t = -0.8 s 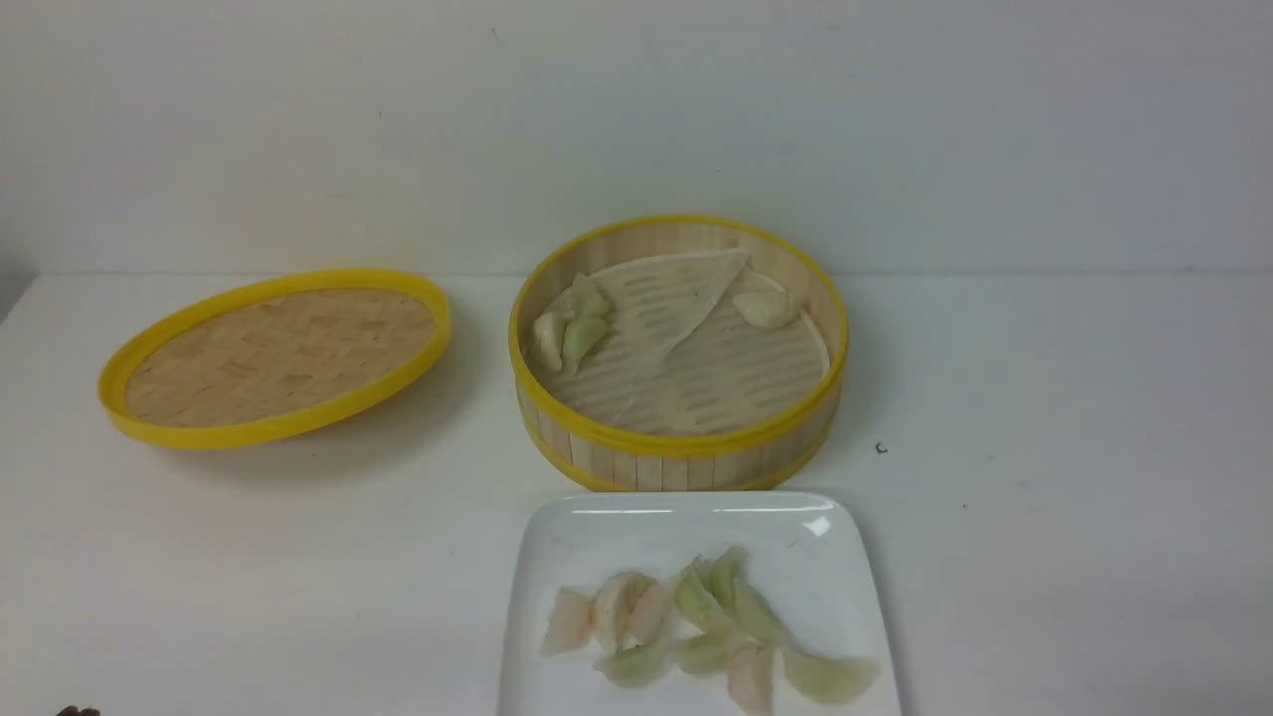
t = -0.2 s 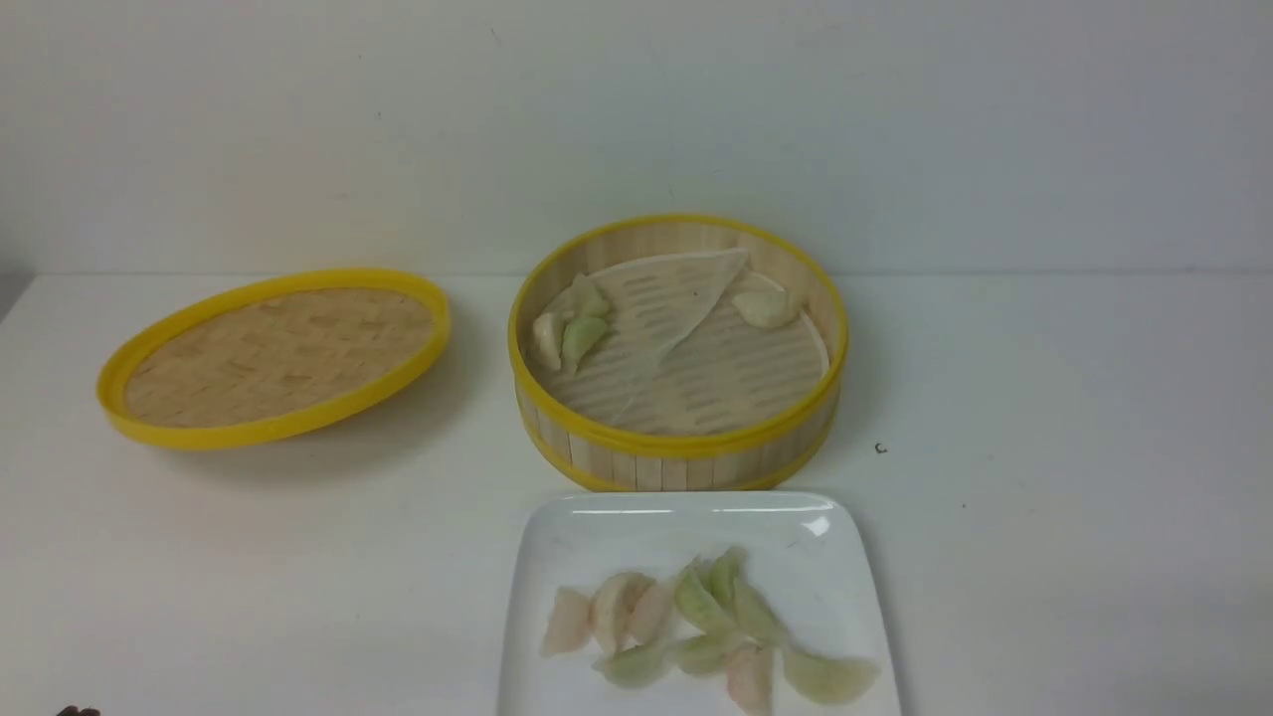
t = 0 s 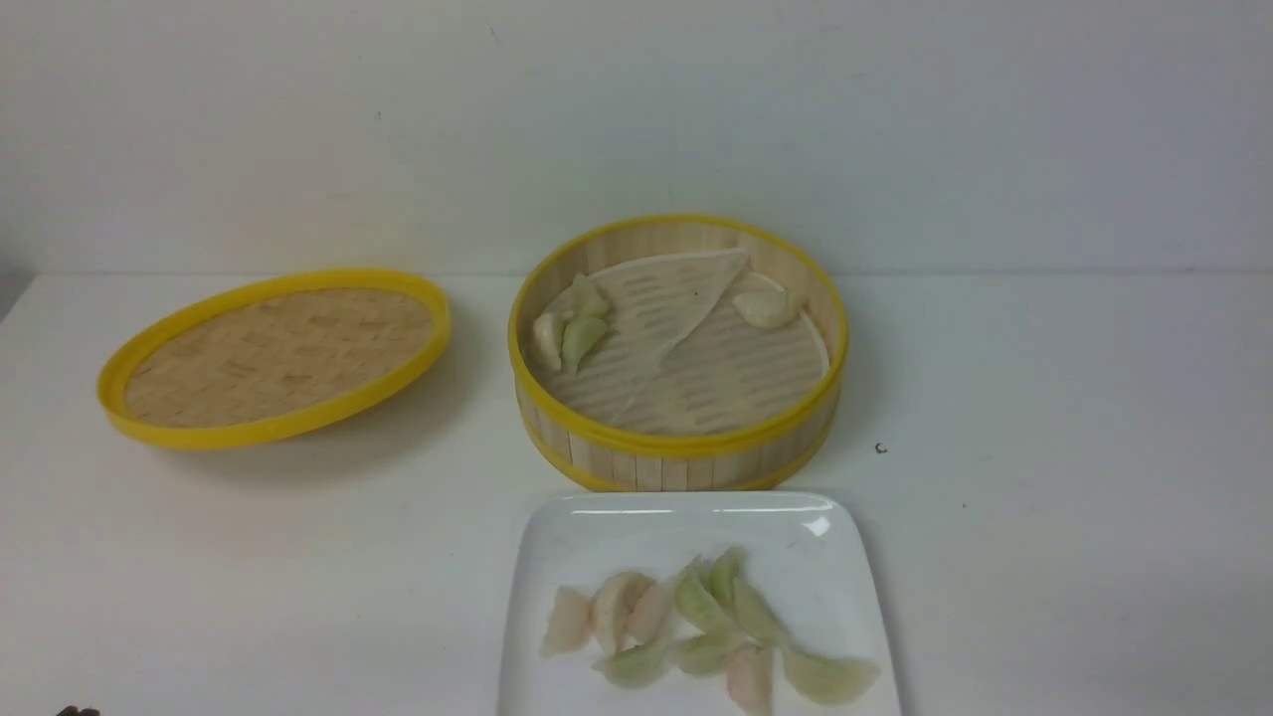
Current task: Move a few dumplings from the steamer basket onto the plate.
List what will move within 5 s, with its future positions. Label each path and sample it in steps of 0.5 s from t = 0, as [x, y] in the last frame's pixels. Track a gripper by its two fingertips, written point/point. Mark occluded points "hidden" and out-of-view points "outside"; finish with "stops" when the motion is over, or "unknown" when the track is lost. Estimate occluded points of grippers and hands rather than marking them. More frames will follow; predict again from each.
white dumpling: [766, 304] [766, 304] [766, 304] [766, 304] [766, 304] [766, 306] [759, 238] [776, 358] [799, 530] [804, 565] [804, 565]
robot's right gripper: outside outside [1173, 310]/[1173, 310] [811, 196]/[811, 196] [728, 254]/[737, 248] [734, 319]/[777, 278] [758, 290]/[776, 277] [738, 339]/[763, 328] [754, 548]/[805, 525] [970, 265]/[975, 263] outside

